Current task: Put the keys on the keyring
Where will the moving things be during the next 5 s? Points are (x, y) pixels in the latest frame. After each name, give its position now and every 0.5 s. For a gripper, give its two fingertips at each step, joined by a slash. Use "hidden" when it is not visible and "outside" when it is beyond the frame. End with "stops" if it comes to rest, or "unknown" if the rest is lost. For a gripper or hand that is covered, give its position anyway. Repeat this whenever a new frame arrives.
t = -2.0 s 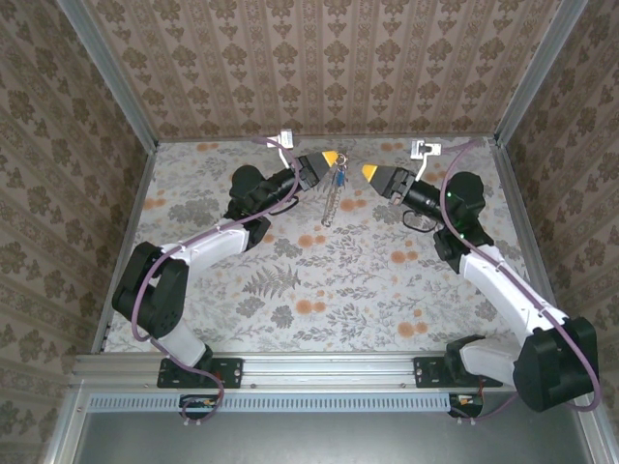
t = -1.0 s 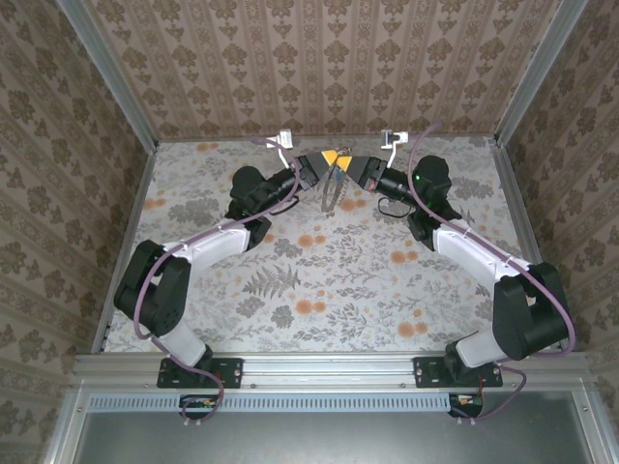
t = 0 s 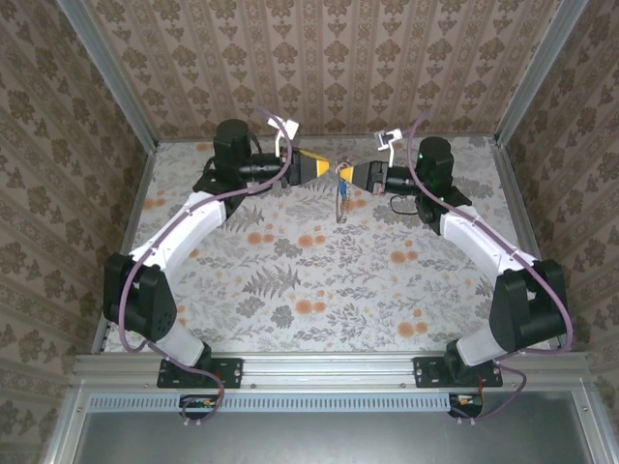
robot's left gripper: (327, 163)/(328, 166) (338, 172)/(338, 174) (341, 174)/(341, 176) (336, 170)/(337, 171) (337, 171)/(338, 173) (339, 175)/(340, 177) (337, 182)/(338, 183) (329, 169)/(330, 171) (339, 171)/(340, 172) (340, 171)/(341, 172) (343, 174)/(344, 175)

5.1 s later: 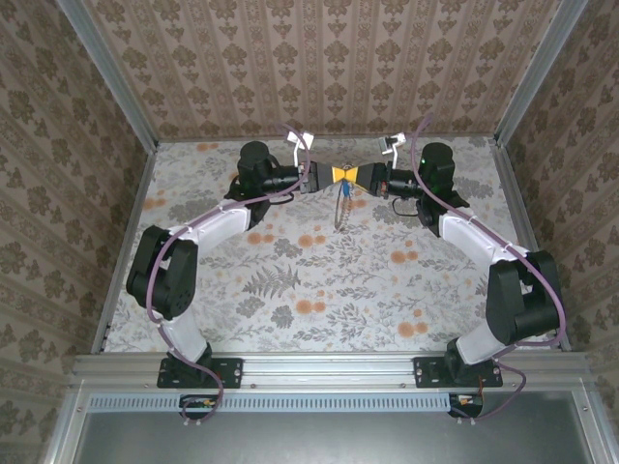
robot's right gripper: (345, 175)/(345, 175) (347, 176)/(347, 176) (348, 176)/(348, 177) (348, 176)/(348, 176) (348, 176)/(348, 176) (348, 176)/(349, 176) (351, 173)/(352, 176) (365, 171)/(367, 175) (360, 174)/(361, 176) (355, 171)/(356, 173) (354, 171)/(355, 174)

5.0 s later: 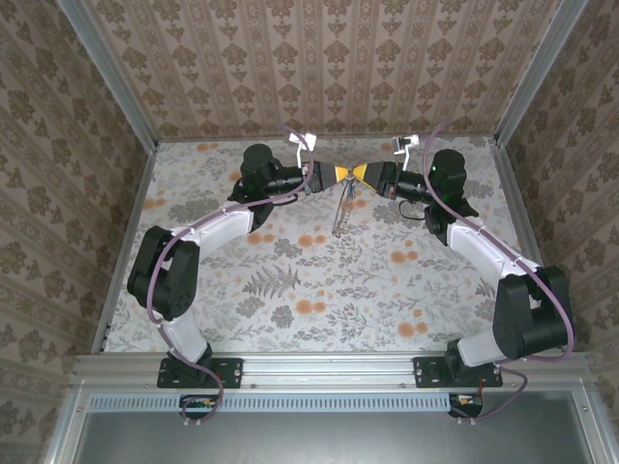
large metal keyring plate with small rings: (344, 202) (345, 204) (346, 207) (339, 210) (346, 207) (344, 208) (342, 210) (344, 210) (342, 213) (343, 216) (344, 219)
key with blue tag: (352, 189) (353, 189) (355, 189) (352, 197) (355, 199) (354, 200) stops
robot's left gripper: (347, 173)/(347, 173) (348, 173)/(348, 173) (348, 174)/(348, 174) (341, 169)/(342, 170) (330, 163)/(332, 168) (340, 171)/(341, 174) (345, 174)/(345, 177) (345, 176)/(345, 178) (347, 182)/(347, 183) (346, 185)/(346, 186) (345, 192)/(345, 192)
robot's right gripper: (354, 171)/(355, 174) (354, 171)/(355, 174) (350, 173)/(350, 174) (350, 178)/(350, 178) (350, 179)/(350, 179) (348, 183)/(348, 183) stops

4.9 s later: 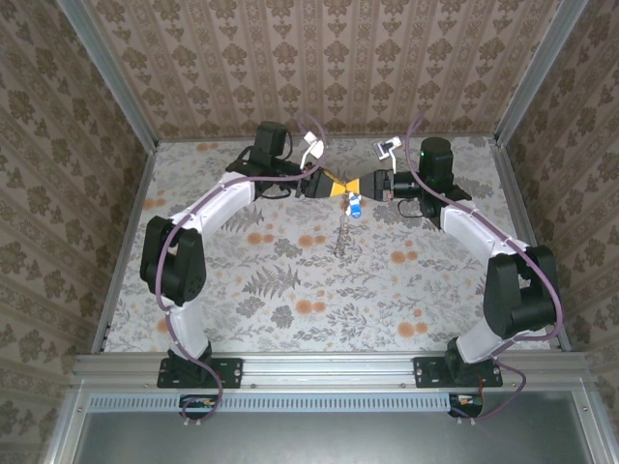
large metal keyring plate with small rings: (343, 220) (346, 211) (349, 203) (349, 197) (345, 196) (343, 194) (344, 191) (349, 190) (353, 189) (351, 188) (345, 189)
key with blue tag: (354, 206) (354, 197) (353, 189) (353, 182) (351, 178) stops
robot's left gripper: (345, 192)/(345, 192) (349, 190)/(349, 190) (349, 175)/(349, 175) (347, 172)/(347, 172) (343, 167)/(343, 167) stops
robot's right gripper: (348, 186)/(348, 186) (350, 177)/(352, 177) (356, 183)/(358, 184) (357, 184)/(357, 184) (358, 186)/(360, 187) (357, 179)/(362, 179) (346, 178)/(348, 177) (346, 183)/(350, 182) (354, 180)/(358, 179) (359, 173)/(364, 172) (360, 171)/(364, 170)

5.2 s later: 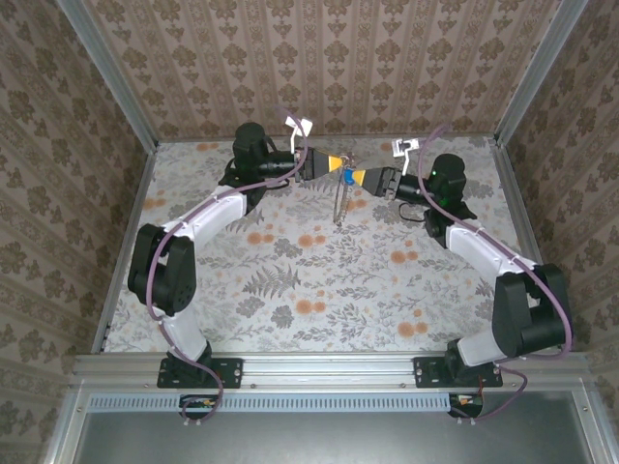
key with blue tag: (349, 175) (349, 171) (347, 172) (337, 181) (337, 180) (344, 179) stops
robot's left gripper: (341, 163)/(341, 163) (341, 162)/(341, 162) (340, 161)/(340, 161) (340, 162)/(340, 162) (339, 162)/(339, 162) (339, 161)/(339, 161) (339, 160)/(339, 160) (339, 160)/(339, 160) (339, 159)/(339, 159) (338, 159)/(339, 160) (317, 154)/(320, 157)
robot's right gripper: (353, 174)/(357, 174) (347, 177)/(349, 177) (345, 181)/(345, 181) (334, 193)/(334, 193) (342, 193)/(343, 193) (356, 167)/(360, 168) (347, 157)/(350, 159) (345, 157)/(347, 159) (343, 159)/(345, 160) (343, 161)/(344, 161) (344, 148)/(345, 149)

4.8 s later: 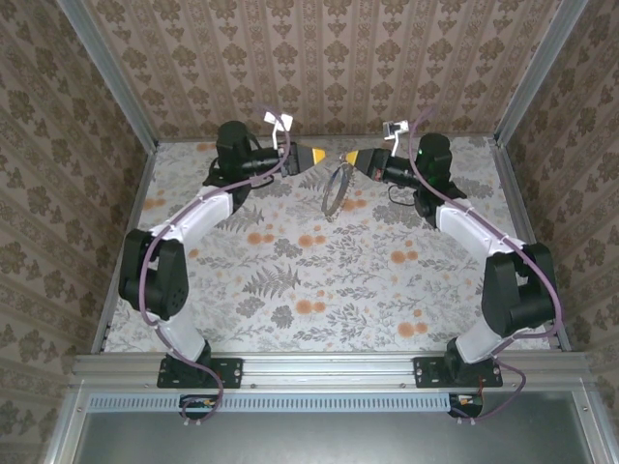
large metal keyring plate with small rings: (337, 188) (330, 187) (339, 190) (341, 211) (342, 203) stops
key with blue tag: (343, 177) (341, 173) (345, 181) (352, 196) (351, 188) stops
robot's left gripper: (323, 153)/(325, 155) (313, 145)/(316, 150) (320, 147)/(323, 150) (331, 153)/(331, 156) (330, 160)/(329, 163) (338, 167)/(337, 170) (335, 164)/(334, 167) (344, 166)/(343, 169) (345, 170)/(345, 171) stops
robot's right gripper: (347, 157)/(347, 157) (343, 149)/(343, 149) (346, 163)/(346, 163) (347, 178)/(347, 178) (347, 167)/(347, 166) (347, 167)/(347, 167) (347, 167)/(347, 167) (347, 168)/(347, 168) (347, 168)/(347, 168) (347, 168)/(347, 168) (353, 165)/(356, 163)

